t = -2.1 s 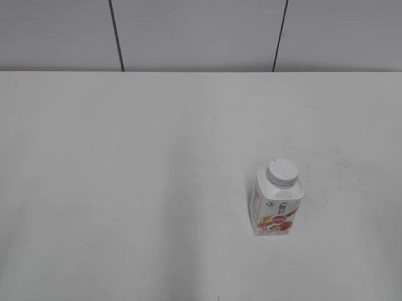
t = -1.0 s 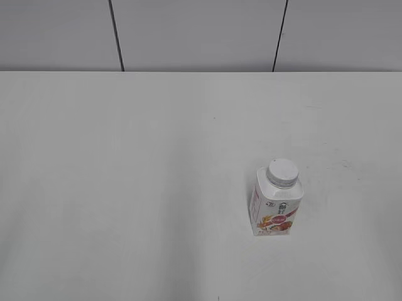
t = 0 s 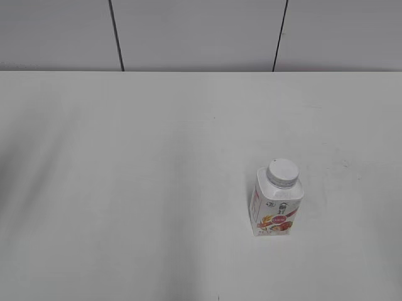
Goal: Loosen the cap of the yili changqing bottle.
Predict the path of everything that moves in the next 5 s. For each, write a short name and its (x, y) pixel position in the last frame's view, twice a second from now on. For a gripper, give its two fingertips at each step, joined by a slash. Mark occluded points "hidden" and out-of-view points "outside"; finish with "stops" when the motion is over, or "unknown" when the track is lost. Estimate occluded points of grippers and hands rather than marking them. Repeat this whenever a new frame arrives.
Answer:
white Yili Changqing yogurt bottle: (276, 201) (276, 201) (276, 201) (276, 201) (276, 201) (276, 201) (276, 201) (276, 201) (276, 201) (264, 188) (251, 171)
white screw cap: (283, 172) (283, 172) (283, 172) (283, 172) (283, 172) (283, 172) (283, 172) (283, 172) (283, 172) (270, 158) (256, 142)
robot's left gripper: outside (46, 94)/(76, 109) (113, 113)/(137, 127) (160, 156)/(169, 182) (200, 156)/(207, 192) (248, 177)/(252, 213) (262, 188)/(268, 222) (272, 193)/(279, 227) (282, 193)/(290, 227) (283, 197)/(288, 221) (258, 166)/(262, 188)

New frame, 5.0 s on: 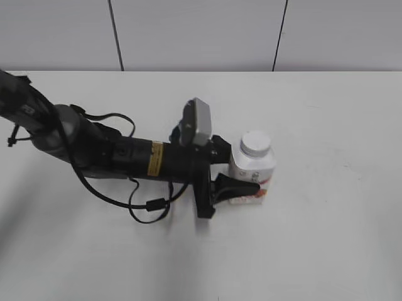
white Yili Changqing yogurt bottle: (251, 171) (233, 168) (215, 164) (198, 161) (197, 162) (198, 164) stops
white screw cap: (256, 142) (236, 139) (217, 136) (197, 132) (197, 134) (197, 136) stops
robot's left gripper: (258, 166)/(262, 188) (206, 141)/(210, 160) (203, 152)/(206, 170) (204, 156)/(206, 174) (205, 159)/(206, 179) (206, 162)/(206, 182) stops
robot's right gripper: outside outside outside outside outside outside outside (313, 92)/(351, 108) (222, 100)/(258, 109) (183, 109)/(217, 116) (179, 126)/(213, 130)

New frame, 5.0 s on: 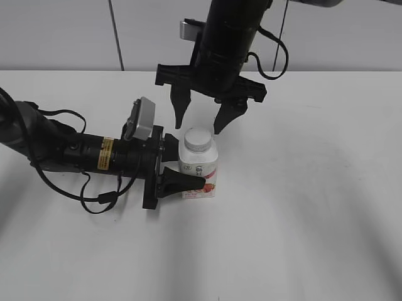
robot's right gripper: (179, 127)/(213, 131) (178, 132)/(212, 135) (181, 136)/(214, 139) (183, 139)/(212, 141) (183, 142)/(209, 143) (187, 147)/(207, 139) (195, 152)/(199, 135) (197, 152)/(197, 134) (197, 154)/(197, 133) (185, 131)/(191, 109) (187, 117)/(211, 104)

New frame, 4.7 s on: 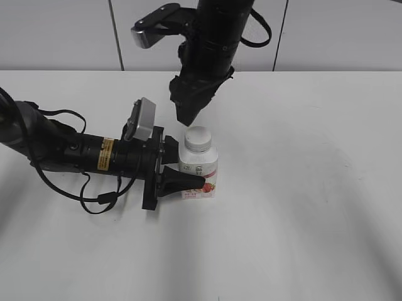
robot's right gripper: (186, 122)/(200, 103) (173, 118)/(200, 110) (189, 134)/(219, 130) (185, 127)/(218, 129) (181, 121)/(214, 125) (182, 134)/(215, 137) (180, 140)/(212, 143) (183, 141)/(209, 143) (185, 146)/(207, 139) (193, 150)/(200, 133) (197, 150)/(197, 132)

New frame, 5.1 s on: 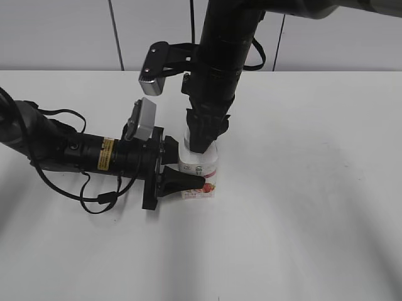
robot's right gripper: (197, 150)/(197, 132) (197, 150)/(196, 132) (191, 154)/(191, 131) (184, 138)/(188, 113) (193, 115)/(215, 96) (174, 104)/(209, 99) (177, 122)/(213, 122) (177, 133)/(214, 132) (178, 137)/(214, 136) (176, 140)/(212, 137) (175, 142)/(211, 138)

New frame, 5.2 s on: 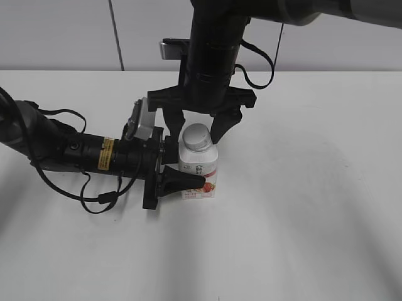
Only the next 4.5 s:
white screw cap: (197, 135) (198, 135) (198, 135) (198, 136) (198, 136) (198, 136) (198, 134) (199, 126) (204, 120) (210, 104)
robot's right gripper: (175, 144)/(210, 141) (182, 144)/(208, 141) (186, 149)/(203, 137) (191, 152)/(198, 134) (194, 153)/(196, 134) (193, 152)/(195, 134) (193, 151)/(195, 132) (193, 141)/(195, 122) (202, 136)/(205, 118) (203, 117)/(210, 99)

